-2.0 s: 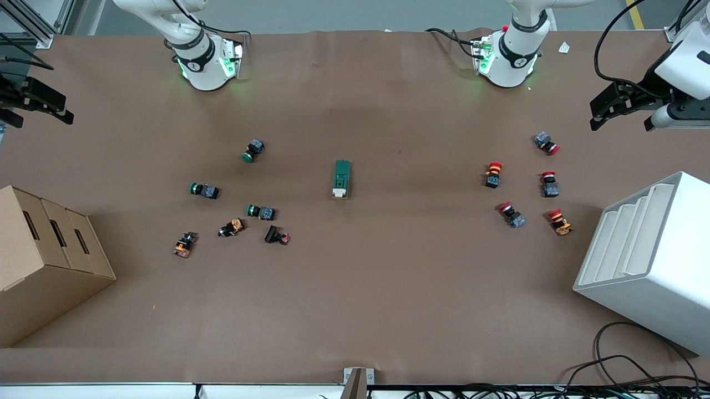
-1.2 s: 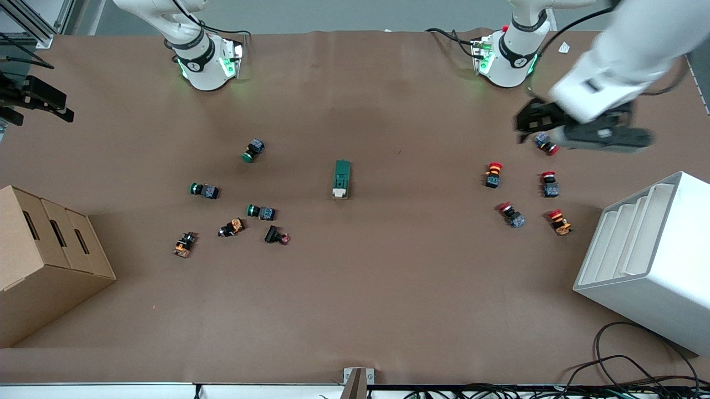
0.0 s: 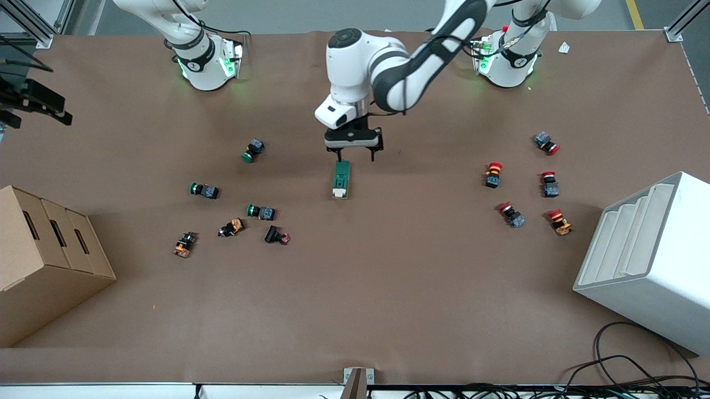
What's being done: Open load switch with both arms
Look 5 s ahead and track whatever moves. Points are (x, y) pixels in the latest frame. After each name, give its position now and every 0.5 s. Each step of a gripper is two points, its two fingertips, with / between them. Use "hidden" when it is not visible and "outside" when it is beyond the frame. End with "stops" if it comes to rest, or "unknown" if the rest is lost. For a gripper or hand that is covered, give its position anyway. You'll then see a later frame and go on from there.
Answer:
robot's left gripper: (341, 160)/(371, 160) (330, 161)/(357, 161) (328, 166)/(355, 166) stops
robot's right gripper: (22, 124)/(69, 121) (71, 175)/(112, 173) (155, 189)/(188, 201) (226, 191)/(255, 208) (267, 187)/(289, 211) (310, 182)/(322, 209) (324, 174)/(334, 200) (327, 170)/(337, 197) (330, 158)/(340, 185) (328, 149)/(340, 176) (330, 143)/(342, 169)

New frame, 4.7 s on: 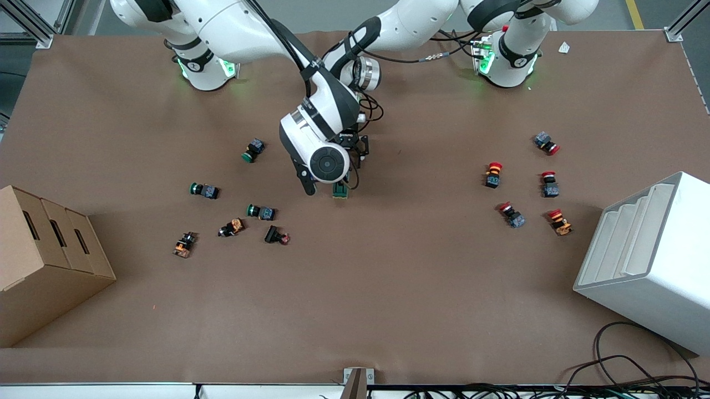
robot's left gripper: (331, 167)/(358, 169) (331, 167)/(358, 169) (331, 167)/(358, 169) (330, 164)/(356, 163) (317, 154)/(345, 149) (323, 167)/(354, 155) (364, 183)/(400, 170) (390, 185)/(429, 172) (456, 170)/(500, 159) (539, 144)/(587, 139) (568, 117)/(617, 117)
robot's right gripper: (329, 146)/(341, 172) (331, 141)/(342, 168) (330, 142)/(342, 167) (295, 160)/(314, 184) (197, 193)/(228, 208) (123, 205)/(159, 207) (91, 194)/(131, 194) (62, 180)/(104, 180) (45, 177)/(88, 177) (47, 174)/(91, 174) (55, 156)/(98, 156)

